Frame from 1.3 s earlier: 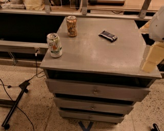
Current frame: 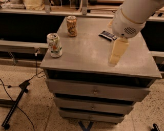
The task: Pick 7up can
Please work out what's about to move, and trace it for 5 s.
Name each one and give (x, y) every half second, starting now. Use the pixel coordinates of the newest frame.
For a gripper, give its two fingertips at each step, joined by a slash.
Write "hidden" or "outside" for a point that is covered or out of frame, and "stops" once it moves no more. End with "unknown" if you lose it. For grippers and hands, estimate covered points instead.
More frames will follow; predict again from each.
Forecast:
robot gripper: (111, 65)/(108, 26) (105, 59)/(104, 24) (94, 50)/(96, 20) (85, 48)/(89, 19) (81, 47)/(86, 19) (75, 54)/(83, 29) (70, 61)/(79, 37) (69, 61)/(78, 36) (64, 61)/(74, 34) (58, 60)/(70, 32) (55, 59)/(68, 33)

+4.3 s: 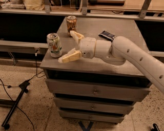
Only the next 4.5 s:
robot gripper: (59, 60)/(71, 32) (56, 59)/(68, 33) (53, 58)/(66, 33) (51, 58)/(64, 34) (52, 59)/(64, 35) (52, 59)/(64, 35) (50, 60)/(61, 36) (48, 60)/(58, 38) (47, 57)/(55, 42) (47, 54)/(52, 44)

